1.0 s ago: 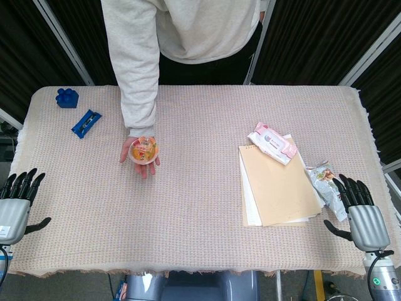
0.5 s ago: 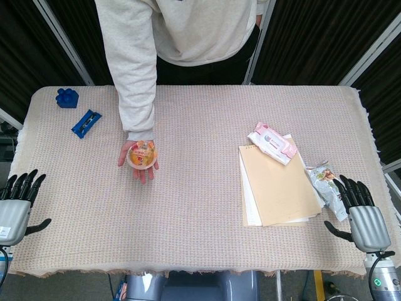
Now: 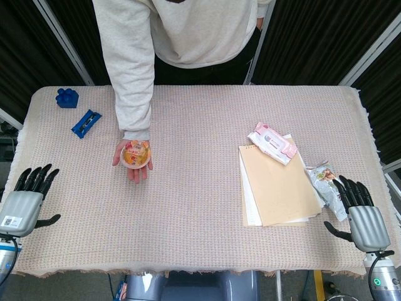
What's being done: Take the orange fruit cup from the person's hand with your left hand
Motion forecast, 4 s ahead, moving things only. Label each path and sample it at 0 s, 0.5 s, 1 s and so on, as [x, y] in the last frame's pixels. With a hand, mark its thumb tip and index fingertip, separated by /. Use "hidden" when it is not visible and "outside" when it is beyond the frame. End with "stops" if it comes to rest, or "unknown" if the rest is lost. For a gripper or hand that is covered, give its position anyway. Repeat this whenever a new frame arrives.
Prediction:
orange fruit cup: [135, 154] [136, 154] [136, 154] [135, 154] [138, 154] [143, 159] [105, 191] [94, 199] [101, 203]
left robot hand: [60, 216]/[59, 169] [96, 184]/[103, 137] [125, 179]/[137, 136] [139, 173]/[154, 134] [145, 171]/[154, 146] [155, 171]/[158, 152] [114, 203]/[119, 184] [99, 214]/[107, 187] [90, 215]/[98, 171]
person's hand: [113, 165]/[130, 180] [113, 164]/[131, 180] [113, 164]/[131, 180] [113, 164]/[131, 180] [115, 165]/[134, 181] [120, 165]/[139, 181] [116, 164]/[136, 180] [113, 164]/[134, 181] [111, 163]/[132, 181]

